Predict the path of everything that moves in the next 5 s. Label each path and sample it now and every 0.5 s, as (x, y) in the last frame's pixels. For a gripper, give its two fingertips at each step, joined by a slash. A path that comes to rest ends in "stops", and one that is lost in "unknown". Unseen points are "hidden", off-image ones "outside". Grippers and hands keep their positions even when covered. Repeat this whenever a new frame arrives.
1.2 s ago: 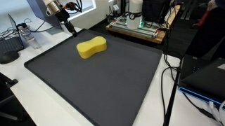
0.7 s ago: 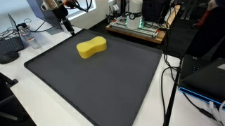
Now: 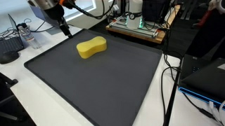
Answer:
gripper: (68, 28)/(71, 37) (67, 30)/(66, 41) (72, 26)/(68, 38) (77, 31)/(72, 44) (79, 37)/(76, 53) (78, 43)/(81, 57) (85, 37)/(92, 50) (96, 31)/(104, 43) (103, 29)/(111, 39) (104, 29)/(113, 36) (96, 31)/(105, 35)

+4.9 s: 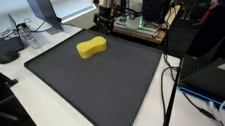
gripper: (98, 30)/(107, 35) (96, 33)/(105, 35) (94, 29)/(102, 30) (95, 28)/(102, 28) (89, 26)/(96, 25) (81, 30)/(86, 29) (70, 34)/(75, 34) (63, 32)/(69, 32) (64, 29)/(71, 30) (70, 27)/(77, 31) (82, 23)/(89, 29)

